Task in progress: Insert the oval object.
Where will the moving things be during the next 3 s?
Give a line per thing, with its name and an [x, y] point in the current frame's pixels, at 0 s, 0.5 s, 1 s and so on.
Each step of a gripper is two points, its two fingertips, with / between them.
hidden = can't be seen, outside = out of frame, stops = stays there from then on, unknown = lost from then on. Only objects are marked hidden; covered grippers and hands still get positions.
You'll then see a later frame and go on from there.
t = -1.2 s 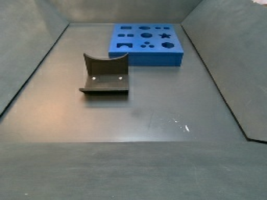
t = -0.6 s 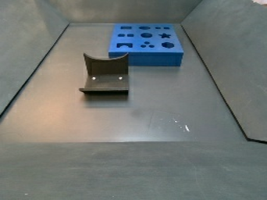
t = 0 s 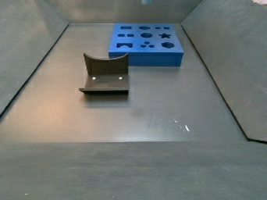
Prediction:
light blue oval peg: [146, 1] [148, 8] [150, 13] [149, 14] [146, 14] [146, 14] [144, 21]
robot gripper: outside outside [150, 12]/[148, 9] [147, 15]/[149, 11] [142, 15]/[148, 12] [142, 15]/[149, 12] [139, 22]/[146, 19]

